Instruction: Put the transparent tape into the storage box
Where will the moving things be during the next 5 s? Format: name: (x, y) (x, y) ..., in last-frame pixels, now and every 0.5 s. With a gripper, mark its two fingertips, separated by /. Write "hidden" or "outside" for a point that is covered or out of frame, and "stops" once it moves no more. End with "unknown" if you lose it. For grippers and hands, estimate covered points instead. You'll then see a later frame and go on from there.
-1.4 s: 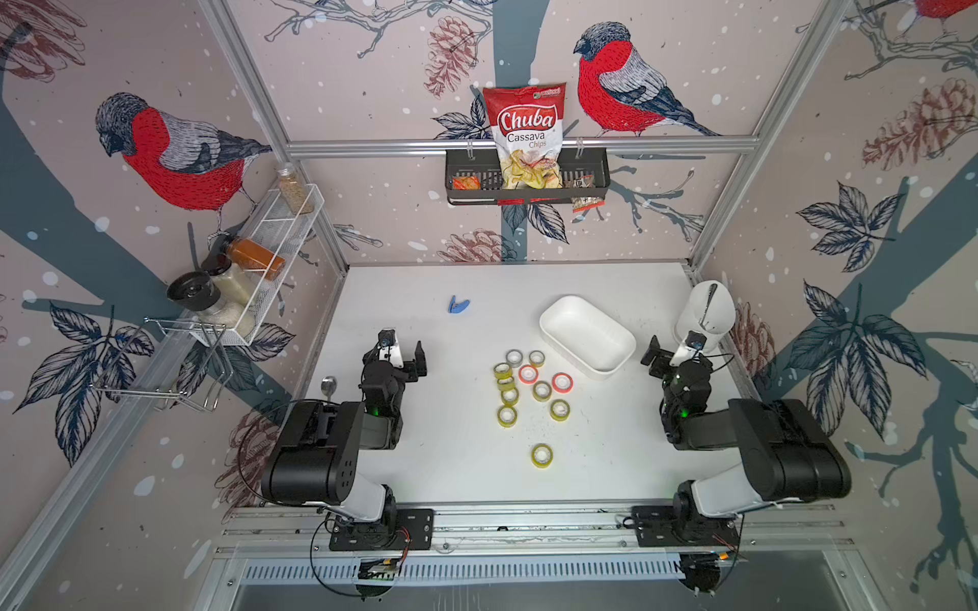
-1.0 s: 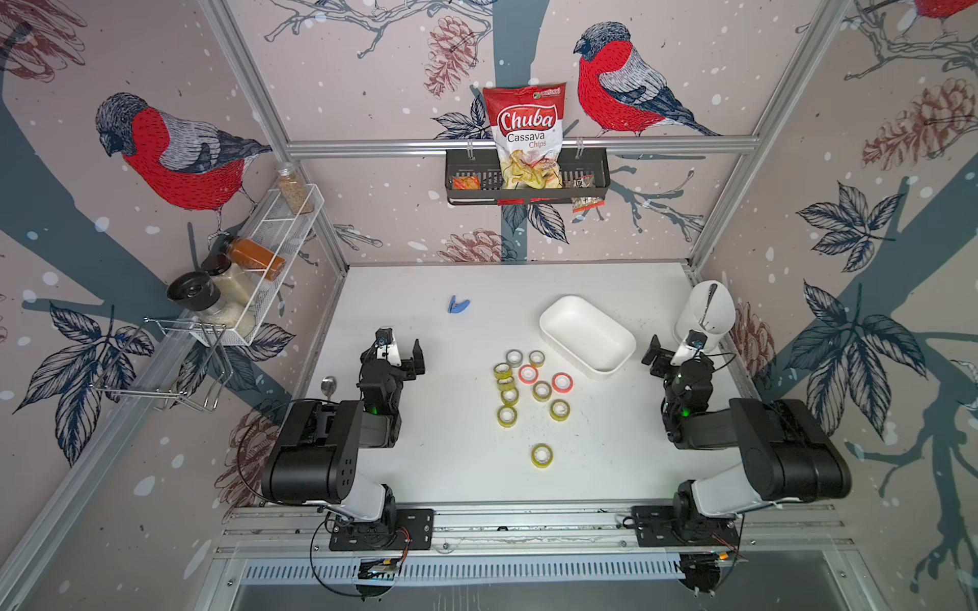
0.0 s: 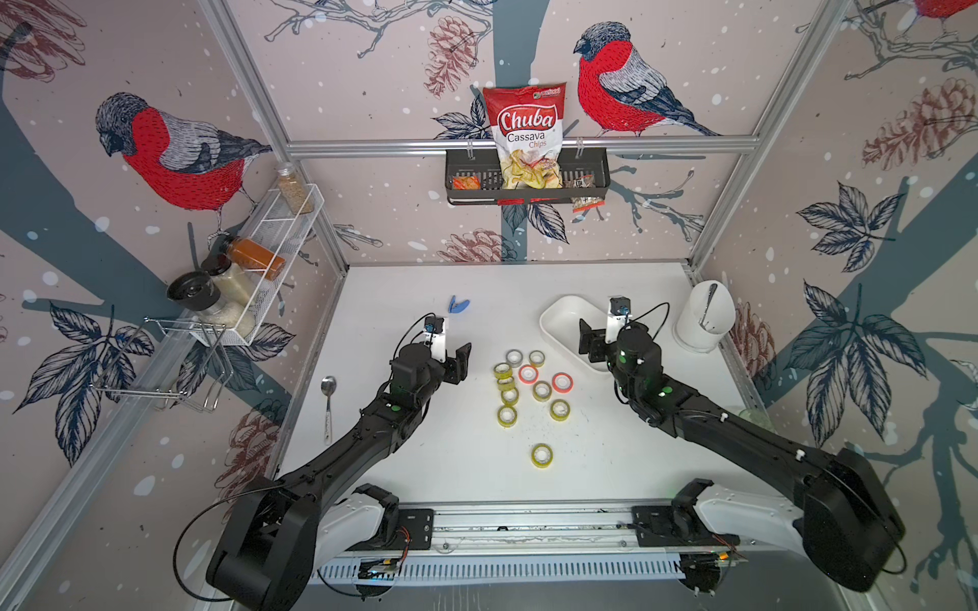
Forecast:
yellowish transparent tape roll: (501, 370) hidden hidden hidden hidden hidden hidden (542, 330) hidden hidden hidden
robot's left gripper: (445, 340)/(470, 345) (476, 350)/(493, 355) (495, 357)/(514, 362) (490, 364)/(513, 369) (489, 368)/(512, 374) (494, 371)/(510, 375) (488, 361)/(505, 365) (521, 331)/(538, 339) (563, 313)/(578, 322) (577, 311)/(591, 320) (570, 317)/(585, 327)
robot's right gripper: (581, 321)/(616, 317) (575, 337)/(602, 336) (595, 343)/(623, 347) (594, 345)/(624, 349) (595, 345)/(625, 349) (597, 345)/(626, 349) (599, 344)/(628, 349) (613, 343)/(642, 352) (628, 343)/(656, 355) stops

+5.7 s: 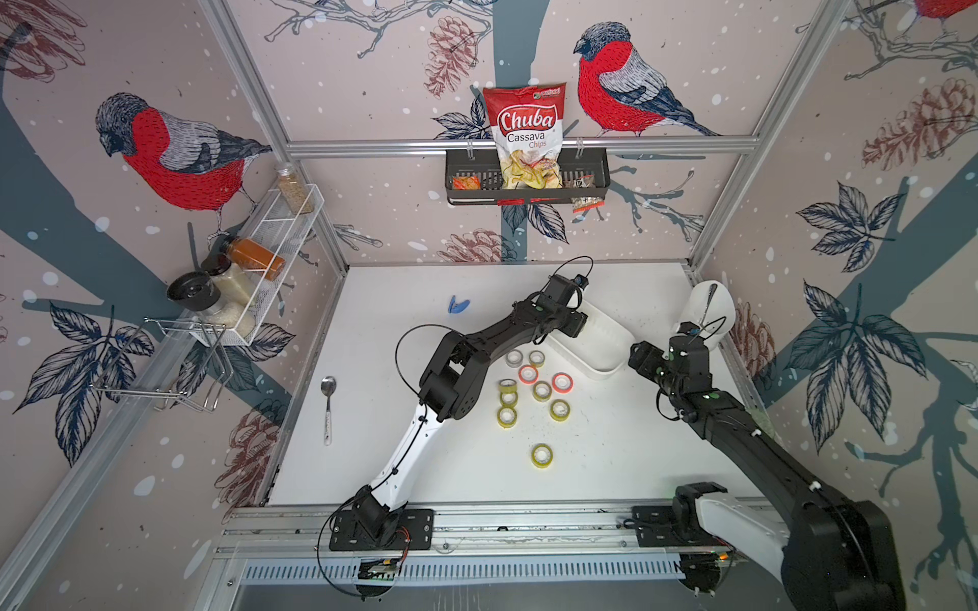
white storage box: (587, 335) (587, 335) (587, 336) (588, 341) (587, 355) stops
yellowish transparent tape roll: hidden (576, 324) (576, 324) (573, 330) (569, 345) stops
robot's left gripper: (568, 311)/(585, 322) (547, 323)/(566, 332) (518, 345)/(538, 354) (498, 351)/(519, 359) (490, 353)/(512, 361) (486, 364)/(509, 371) (489, 379)/(512, 385) (498, 379)/(519, 384) (495, 376)/(517, 382) (496, 379)/(518, 384) (499, 372)/(515, 376)
robot's right gripper: (633, 347)/(659, 361) (628, 348)/(643, 358) (624, 351)/(634, 357) (627, 356)/(631, 358) (631, 366)/(642, 373) (634, 342)/(654, 354) (622, 344)/(646, 354) stops

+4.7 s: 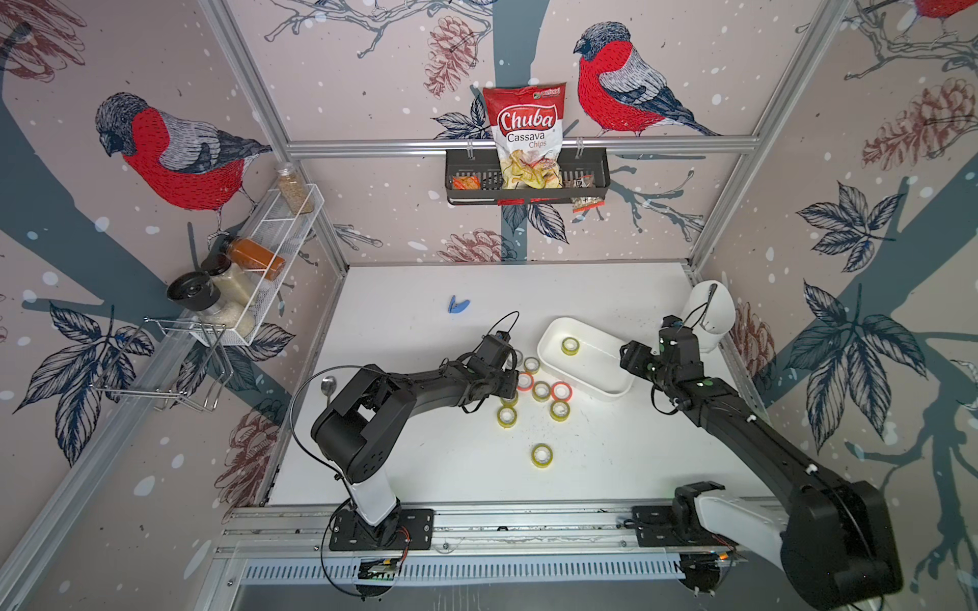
robot's left gripper: (497, 377)/(517, 382) (498, 371)/(515, 375) (512, 355)/(529, 359) (554, 335)/(570, 342) (567, 333)/(583, 340) (566, 332)/(581, 339) (561, 333)/(577, 340) (559, 332)/(579, 341) (550, 329)/(572, 337) (501, 346)/(525, 352) (496, 357)/(517, 362)

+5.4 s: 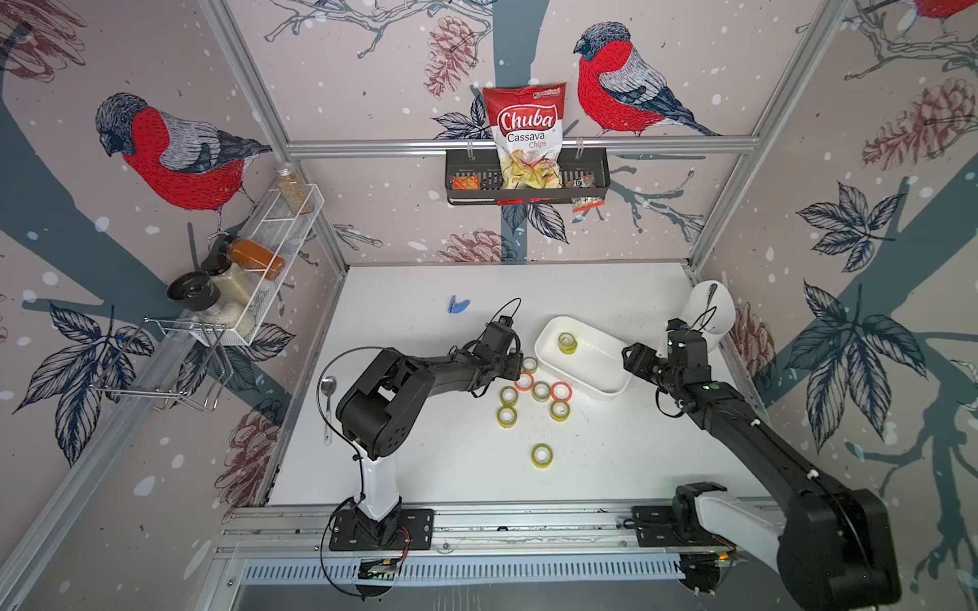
robot's left gripper: (500, 358)/(521, 363) (498, 357)/(520, 362) (503, 352)/(521, 357) (502, 351)/(518, 355) (517, 336)/(534, 342) (567, 341)/(583, 350) (582, 345)/(596, 354) (585, 343)/(600, 352) (580, 344)/(597, 354) (581, 331)/(600, 343) (531, 332)/(552, 340)
robot's right gripper: (623, 351)/(646, 362) (624, 351)/(647, 362) (624, 351)/(647, 362) (625, 352)/(647, 362) (625, 351)/(647, 362) (632, 350)/(654, 361) (638, 350)/(659, 363) (638, 351)/(659, 364) (639, 351)/(660, 364) (629, 349)/(651, 360) (576, 358)/(600, 358)

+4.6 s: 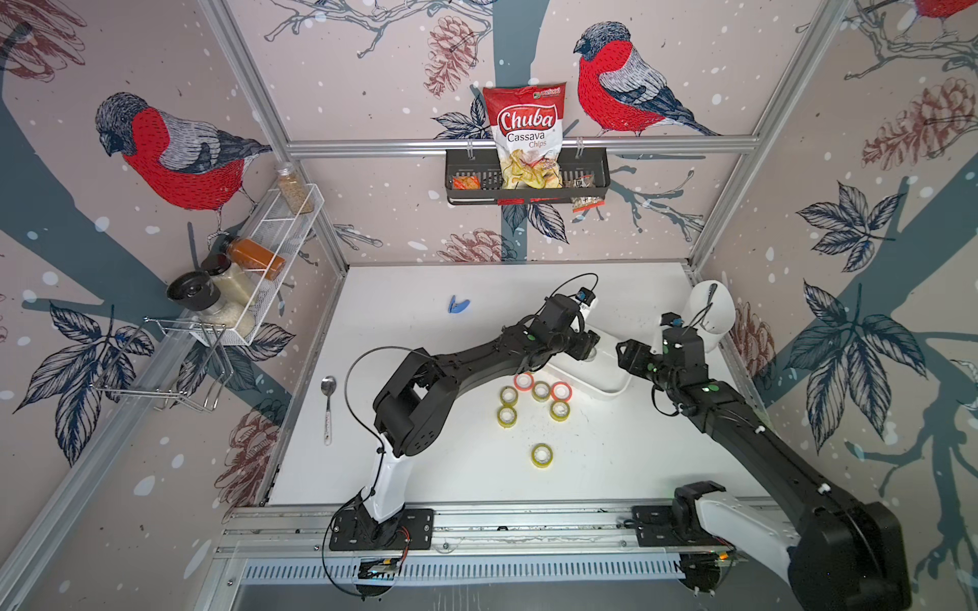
robot's left gripper: (579, 327)/(598, 339) (515, 340)/(536, 348) (476, 364)/(498, 368) stops
robot's right gripper: (618, 346)/(641, 355) (565, 367)/(589, 364) (539, 395)/(562, 387) (529, 392)/(551, 386) (531, 394)/(551, 388) (532, 394)/(549, 389) (536, 385)/(553, 381) (593, 352)/(611, 355) (584, 347)/(602, 349) (577, 345)/(595, 346) (566, 344)/(589, 343)

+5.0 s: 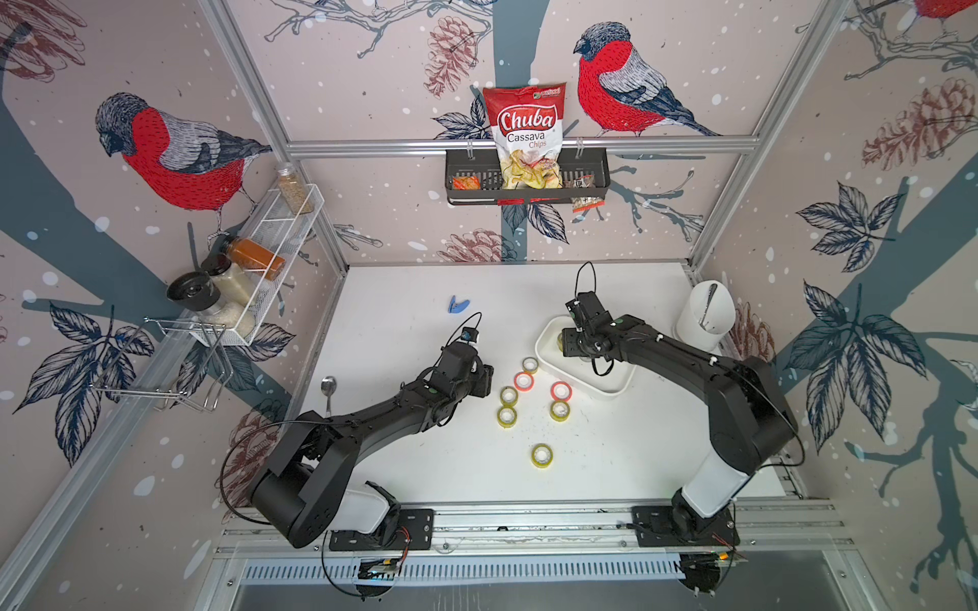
yellowish transparent tape roll: (559, 409) (559, 409) hidden hidden hidden hidden hidden (559, 357) (559, 359) hidden hidden
robot's right gripper: (566, 344)/(589, 343) (546, 381)/(570, 375) (554, 410)/(579, 403) (548, 411)/(572, 406) (548, 409)/(566, 405) (559, 386)/(577, 384) (567, 352)/(585, 352) (554, 352)/(571, 352) (549, 354)/(569, 354) (546, 360)/(567, 358) (542, 421)/(565, 410)

